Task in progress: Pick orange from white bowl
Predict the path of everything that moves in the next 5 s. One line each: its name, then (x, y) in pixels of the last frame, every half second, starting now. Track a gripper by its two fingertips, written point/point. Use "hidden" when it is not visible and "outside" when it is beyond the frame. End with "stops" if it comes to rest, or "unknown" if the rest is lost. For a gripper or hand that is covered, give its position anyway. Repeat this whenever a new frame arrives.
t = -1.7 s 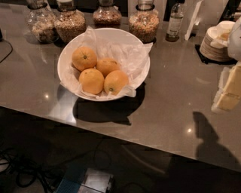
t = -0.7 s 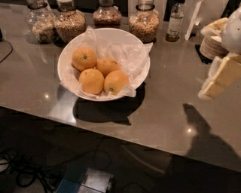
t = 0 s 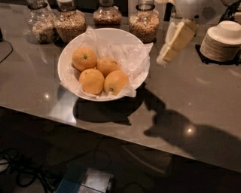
robot gripper: (160, 63)/(156, 0) (138, 53)/(131, 0) (121, 54)/(112, 4) (107, 61)/(96, 10) (93, 68)/(79, 16) (81, 67)/(64, 19) (75, 55)/(59, 12) (72, 46)/(60, 11) (79, 52)/(70, 17) (78, 64)/(73, 31) (77, 67)/(74, 33)

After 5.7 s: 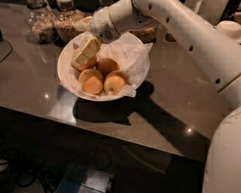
robot gripper: (75, 64)/(75, 26) (76, 66)/(81, 32) (76, 70)/(85, 40) (70, 69)/(84, 42) (66, 69)/(83, 43) (67, 70)/(85, 44) (70, 68)/(85, 47) (72, 66)/(84, 49) (72, 65)/(84, 50) (70, 64)/(82, 49) (70, 64)/(82, 49)

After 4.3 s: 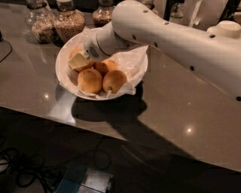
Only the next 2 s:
orange: (82, 59) (81, 59) (74, 60) (64, 62) (53, 65)
robot gripper: (70, 64)/(82, 49) (70, 64)/(82, 49) (62, 67)/(76, 48) (51, 71)/(66, 47) (39, 75)/(57, 47)

